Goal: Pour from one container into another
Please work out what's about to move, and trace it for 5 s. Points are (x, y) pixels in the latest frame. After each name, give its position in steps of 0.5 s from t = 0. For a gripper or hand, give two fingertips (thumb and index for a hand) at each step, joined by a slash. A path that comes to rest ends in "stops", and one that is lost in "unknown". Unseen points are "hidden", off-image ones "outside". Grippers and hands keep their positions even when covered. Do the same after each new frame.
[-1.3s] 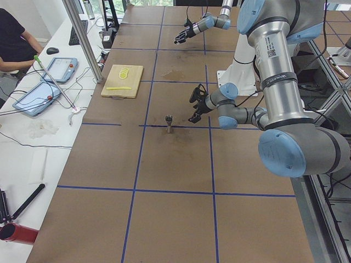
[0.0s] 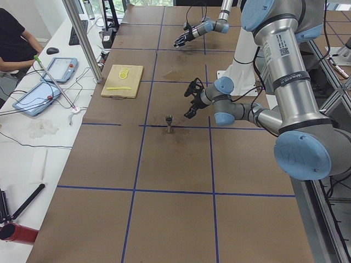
robot's left gripper: (186, 116)/(192, 104) (186, 116)/(192, 104) (186, 115)/(192, 103) (186, 114)/(192, 102) (188, 110)/(195, 97) (192, 109)/(199, 96) (192, 104)/(199, 92) (169, 96)/(179, 87) (137, 100)/(150, 93) (120, 114)/(135, 105) (109, 133)/(125, 122)
robot's right gripper: (174, 47)/(174, 44) (174, 47)/(174, 44) (175, 48)/(176, 43) (175, 48)/(176, 42) (178, 46)/(178, 40) (185, 42)/(185, 37) (192, 42)/(191, 37) (196, 40)/(195, 34) (194, 36)/(193, 30) (186, 30)/(184, 23) (173, 18)/(171, 12)

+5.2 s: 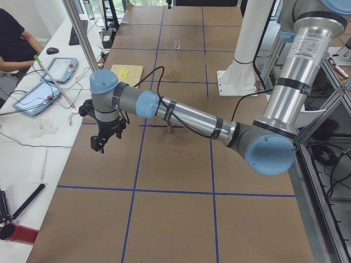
hand on the left: outside outside outside outside outside outside (35, 47)/(38, 52) (36, 52)/(40, 57) (38, 56)/(41, 62) stops
robot's left gripper: (106, 143)/(122, 131) (109, 176)/(124, 160) (125, 192)/(134, 173) (133, 192)/(136, 171) (134, 188)/(137, 169) (134, 190)/(137, 170) (137, 194)/(140, 174) (137, 193)/(140, 173) (137, 192)/(140, 172) (138, 191)/(141, 171) (140, 191)/(143, 172)
robot's right gripper: (171, 14)/(169, 8) (172, 5)/outside (174, 6)/(173, 1) (174, 8)/(174, 3) (174, 8)/(174, 4) (173, 8)/(174, 4) (173, 6)/(173, 2) stops

